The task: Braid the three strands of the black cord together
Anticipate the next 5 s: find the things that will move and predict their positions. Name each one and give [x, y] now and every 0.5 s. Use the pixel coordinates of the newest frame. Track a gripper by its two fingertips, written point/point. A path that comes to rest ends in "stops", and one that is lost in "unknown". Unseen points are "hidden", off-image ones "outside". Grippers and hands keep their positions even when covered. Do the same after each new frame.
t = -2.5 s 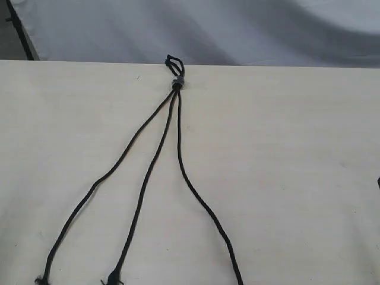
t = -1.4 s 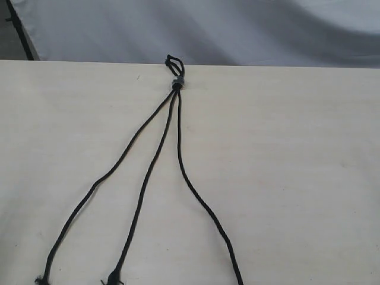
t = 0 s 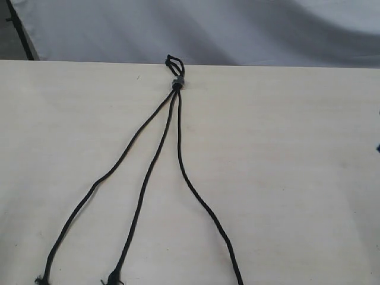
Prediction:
black three-strand cord: [153, 177] [153, 177] [153, 177] [153, 177] [157, 175] [169, 165] [177, 162] [183, 165] stops
robot's right gripper: outside [235, 121]/[236, 121] [164, 168]/[164, 168] [123, 212]/[150, 195] [134, 219]/[145, 210] [172, 154]/[173, 153] [237, 146]/[238, 146] [257, 180]/[258, 179] [256, 179]/[256, 179] [238, 179]/[263, 163] [273, 16]/[288, 10]

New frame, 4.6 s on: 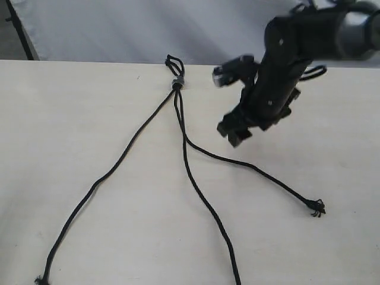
black three-strand cord: [183, 165] [183, 165] [183, 165] [183, 165] [183, 165] [183, 165] [183, 165] [183, 165] [183, 165] [176, 166] [164, 163]
robot's left gripper: outside outside outside [71, 128]/[72, 128] [199, 195]/[211, 200] [202, 203]/[224, 212] [197, 216]/[199, 217] [194, 196]/[195, 196] [197, 191]/[227, 205] [189, 200]/[216, 212] [155, 203]/[156, 204]
robot's right gripper: [232, 147]/[259, 132] outside outside stops

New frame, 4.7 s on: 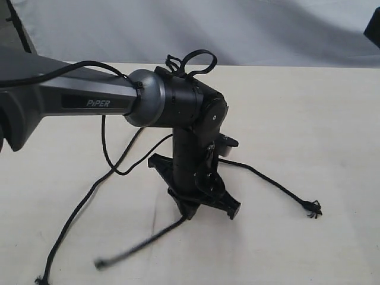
black three-strand cord: [172, 166] [160, 160] [147, 160] [144, 162] [158, 169] [169, 176] [162, 176] [157, 176] stops
robot's left gripper: [188, 213]/[194, 218] [142, 165]/[143, 167] [94, 169]/[95, 171] [82, 190]/[83, 191] [121, 220]/[122, 221] [135, 220]/[136, 220] [124, 218]/[125, 219] [107, 220]/[126, 239] [127, 92]/[153, 113] outside [109, 28]/[109, 28]
robot's right gripper: outside outside outside outside outside outside outside outside outside [347, 3]/[347, 3] [210, 122]/[210, 122]

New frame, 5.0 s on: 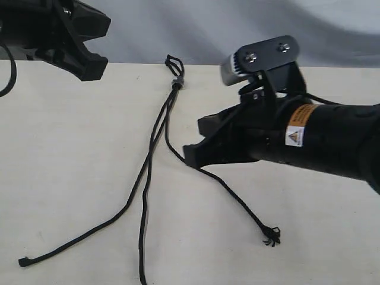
black three-strand cord: [157, 176] [157, 176] [157, 176] [157, 176] [158, 176] [159, 175] [158, 174] [154, 176] [150, 176] [152, 172] [156, 168]
robot's left gripper: [109, 28]/[109, 28] [103, 36]/[104, 36] [39, 12]/[39, 12] [37, 14]/[38, 14] [37, 15]/[38, 15] stops
robot's right gripper: [210, 122]/[210, 122] [171, 187]/[171, 187] [150, 216]/[150, 216] [130, 255]/[161, 232] [129, 281]/[157, 257] [173, 266]/[174, 264] [216, 192]/[217, 191] [257, 165]/[258, 164] [165, 237]/[165, 236] [215, 179]/[216, 178] [230, 194]/[231, 193]

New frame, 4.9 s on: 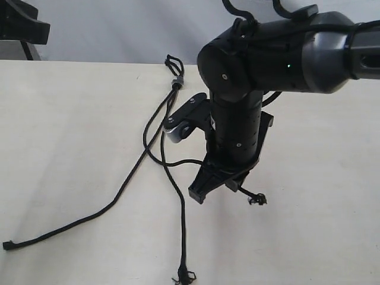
black three-strand cord: [154, 168] [161, 170] [168, 173] [181, 176] [195, 178] [197, 173] [202, 173] [154, 175] [169, 168] [180, 167] [182, 167]
robot's left gripper: [37, 17]/[37, 17] [37, 17]/[37, 17] [37, 18]/[37, 18] [37, 19]/[37, 19] [37, 21]/[37, 21] [37, 21]/[37, 21] [36, 25]/[37, 25] [36, 25]/[37, 26] [36, 25]/[37, 26] [36, 26]/[36, 26] [46, 30]/[46, 30]
robot's right gripper: [232, 188]/[233, 187] [222, 192]/[223, 190] [256, 205]/[257, 204] [282, 238]/[283, 236] [280, 252]/[281, 250] [284, 207]/[285, 205] [294, 228]/[294, 227] [200, 230]/[201, 228] [266, 175]/[267, 174] [273, 180]/[281, 175] [271, 117]/[310, 102]

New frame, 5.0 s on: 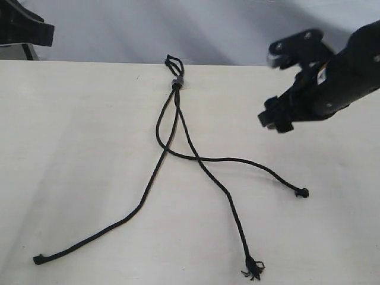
black three-strand cord: [182, 167] [182, 167] [182, 167] [173, 165] [158, 161] [152, 165] [153, 171] [160, 177] [164, 176] [167, 176] [168, 176]
robot's left gripper: [44, 28]/[44, 28] [193, 180]/[194, 180] [240, 225]/[268, 252] [227, 250]/[227, 251] [106, 164]/[107, 165] [83, 195]/[83, 196] [96, 228]/[97, 229] [123, 244]/[124, 245] [104, 214]/[105, 215] [100, 206]/[110, 224] [88, 150]/[106, 175]
robot's right gripper: [268, 127]/[306, 112] [320, 125]/[372, 108] outside [374, 121]/outside [374, 121]/outside [374, 121]/outside [374, 120]/outside [374, 120]/outside [374, 120]/outside [374, 120]/outside [330, 120]/[376, 121]

